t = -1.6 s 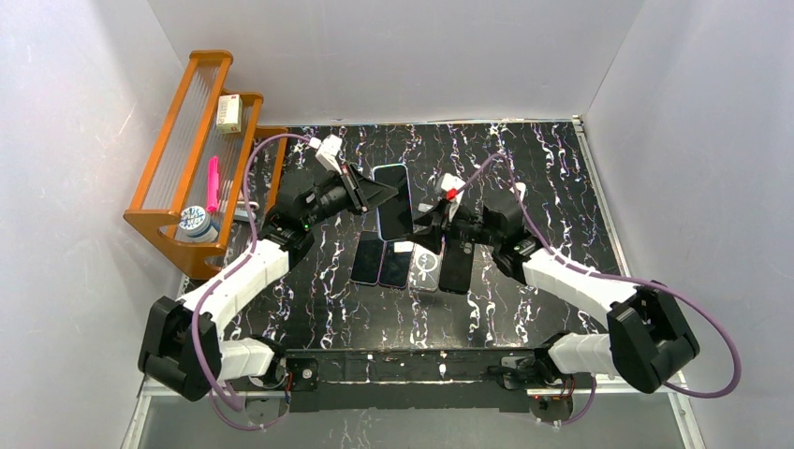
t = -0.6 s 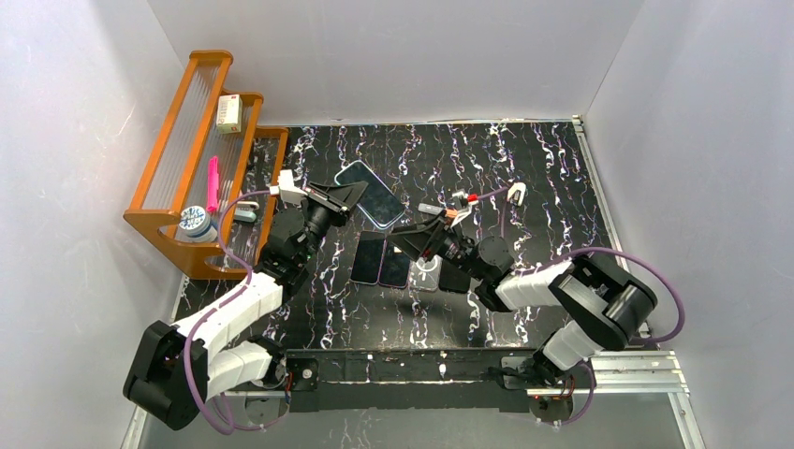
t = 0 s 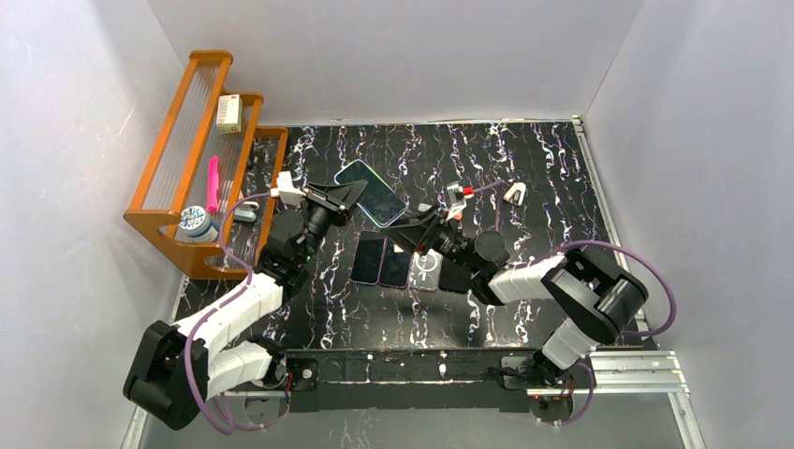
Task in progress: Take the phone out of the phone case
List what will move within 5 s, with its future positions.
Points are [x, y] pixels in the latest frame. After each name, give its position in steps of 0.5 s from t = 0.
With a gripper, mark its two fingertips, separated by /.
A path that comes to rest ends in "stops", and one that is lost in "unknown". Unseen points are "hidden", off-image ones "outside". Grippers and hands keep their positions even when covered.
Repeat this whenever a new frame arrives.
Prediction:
black smartphone: [371, 193] [372, 196] [372, 198] [373, 200] [373, 201] [374, 202] [376, 205] stops
light blue phone case: [371, 193] [372, 196] [372, 198] [373, 200] [373, 201] [374, 202] [376, 205] stops
robot's left gripper: [364, 182]/[364, 181] [364, 183]/[364, 182] [365, 187]/[365, 185] [365, 188]/[365, 187] [366, 189]/[366, 188] [367, 191]/[367, 190] [370, 195]/[370, 193] [371, 196]/[371, 194] [374, 200]/[374, 199] stops
robot's right gripper: [384, 228]/[387, 222] [382, 230]/[386, 225] [381, 234]/[384, 229] [381, 234]/[385, 228] [383, 231]/[385, 226] [383, 234]/[385, 230] [388, 238]/[389, 234] [408, 227]/[416, 216] [412, 236]/[418, 229] [407, 235]/[412, 230] [406, 235]/[410, 230]

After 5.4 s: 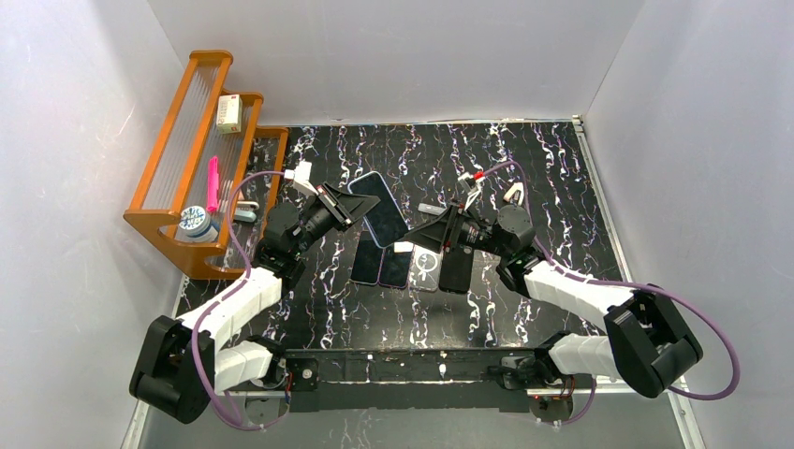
black smartphone: [378, 210] [378, 210] [382, 209] [386, 209] [395, 211] [398, 205] [404, 198] [407, 195] [406, 196] [422, 207] [443, 221]
light blue phone case: [378, 210] [378, 210] [382, 209] [386, 209] [395, 211] [398, 205] [404, 198] [407, 195] [406, 196] [391, 200] [371, 205]
robot's left gripper: [377, 198]/[378, 198] [377, 198]/[378, 198] [378, 192]/[378, 191] [387, 196]/[387, 196] [398, 202]/[399, 202] [389, 206]/[394, 206] [376, 212]/[385, 212] [387, 220]/[396, 220] [398, 227]/[406, 227] [407, 215]/[407, 215] [383, 187]/[384, 187]
robot's right gripper: [405, 235]/[409, 231] [404, 235]/[408, 232] [402, 230]/[405, 226] [399, 227]/[400, 223] [398, 228]/[398, 228] [403, 219]/[403, 218] [411, 210]/[411, 209] [412, 208]/[412, 208] [411, 210]/[411, 209] [413, 217]/[413, 217] [421, 247]/[422, 247]

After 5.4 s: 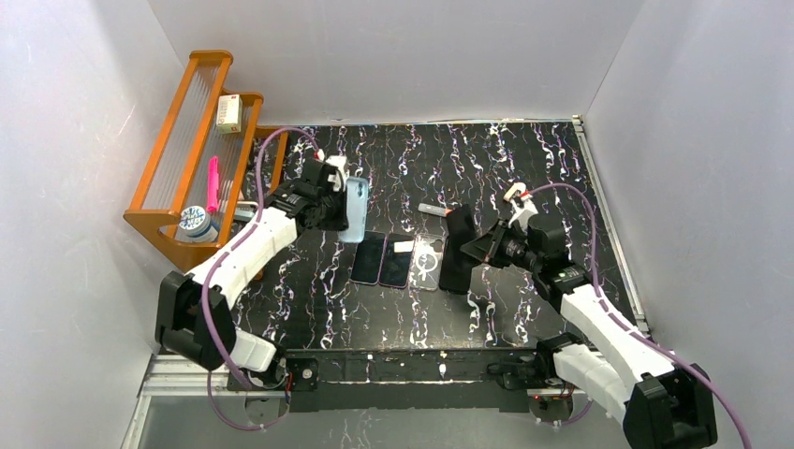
black smartphone: [463, 234] [494, 265] [486, 265] [487, 264] [492, 254] [497, 222] [500, 216] [501, 217] [501, 217] [483, 217] [449, 216]
light blue phone case: [354, 210] [338, 244] [334, 248] [336, 245] [364, 233] [441, 244] [484, 257] [490, 263] stops
robot's left gripper: [346, 223]/[347, 223] [329, 253]/[330, 253] [327, 258]/[328, 258] [325, 257]/[326, 258] [355, 240]/[357, 240] [438, 256]/[439, 256] [483, 267]/[485, 267] [483, 274]/[486, 274] [474, 269]/[487, 268] [441, 238]/[468, 235] [429, 221]/[458, 213]
robot's right gripper: [463, 247]/[465, 247] [494, 272]/[495, 273] [486, 273]/[487, 273] [486, 274]/[488, 275] [490, 264]/[492, 265] [495, 226]/[497, 227] [498, 226]/[499, 226] [498, 227]/[500, 228] [498, 227]/[500, 228] [493, 232]/[494, 232] [452, 252]/[454, 252]

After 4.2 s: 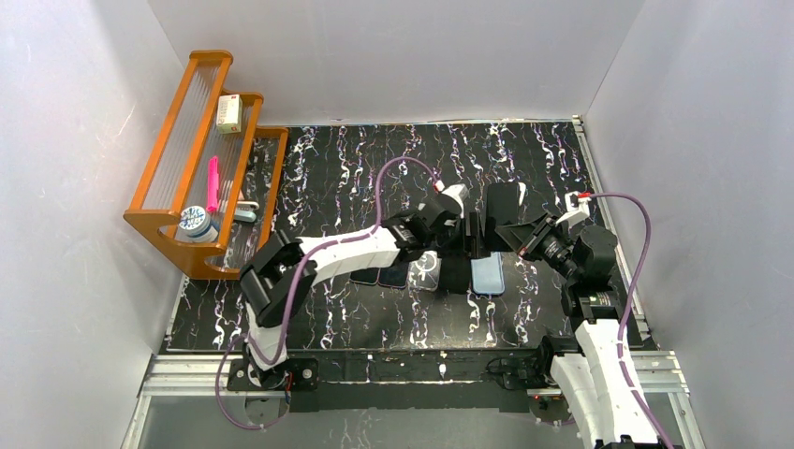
black smartphone: [501, 217] [467, 216] [438, 218] [417, 223] [395, 228] [357, 240] [334, 250] [338, 255] stops
robot's left gripper: [468, 251]/[488, 250] [425, 221]/[455, 214] [428, 224]/[457, 215] [428, 230]/[448, 222] [386, 226]/[410, 223] [323, 235]/[346, 239] [323, 243]/[346, 248] [328, 247]/[351, 251] [326, 244]/[353, 249] [320, 228]/[351, 232] [306, 217]/[342, 219]
robot's right gripper: [498, 227]/[500, 228] [481, 239]/[483, 239] [445, 251]/[447, 251] [436, 249]/[437, 249] [435, 244]/[454, 242] [461, 244]/[490, 249] [477, 243]/[505, 251] [487, 257]/[509, 264] [493, 258]/[501, 260] [504, 262]/[504, 262] [502, 265]/[504, 265]

